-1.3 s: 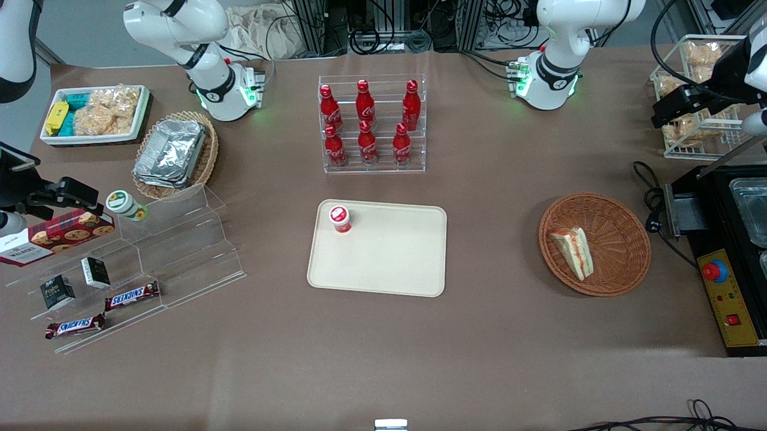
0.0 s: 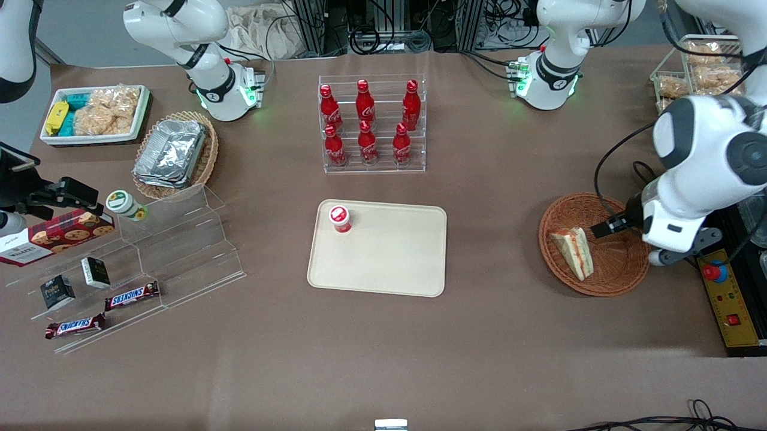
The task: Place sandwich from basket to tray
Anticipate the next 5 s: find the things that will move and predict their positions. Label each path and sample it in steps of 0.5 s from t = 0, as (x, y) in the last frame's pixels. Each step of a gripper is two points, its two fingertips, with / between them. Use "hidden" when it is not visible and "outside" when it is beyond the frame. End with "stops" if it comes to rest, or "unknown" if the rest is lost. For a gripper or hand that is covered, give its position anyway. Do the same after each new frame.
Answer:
wrapped triangular sandwich: (573, 251) (573, 251) (573, 251) (582, 245) (592, 238) (568, 227) (513, 214) (461, 209) hidden hidden hidden
gripper: (600, 239)/(634, 222) (580, 255)/(609, 239) (565, 257)/(593, 243) (570, 254)/(583, 247) (588, 246)/(594, 244) (600, 195)/(608, 193) (522, 136)/(530, 135) (453, 194)/(460, 193) (427, 244)/(433, 243) (422, 249)/(427, 247) (418, 264)/(437, 257)

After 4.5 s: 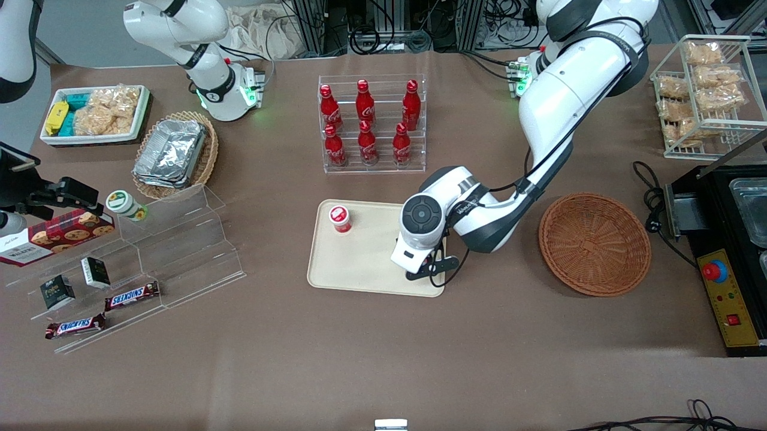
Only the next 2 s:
gripper: (422, 248)/(427, 247) (418, 262)/(436, 256) (453, 266)/(487, 244) (518, 230)/(558, 208) (614, 185)/(661, 171)

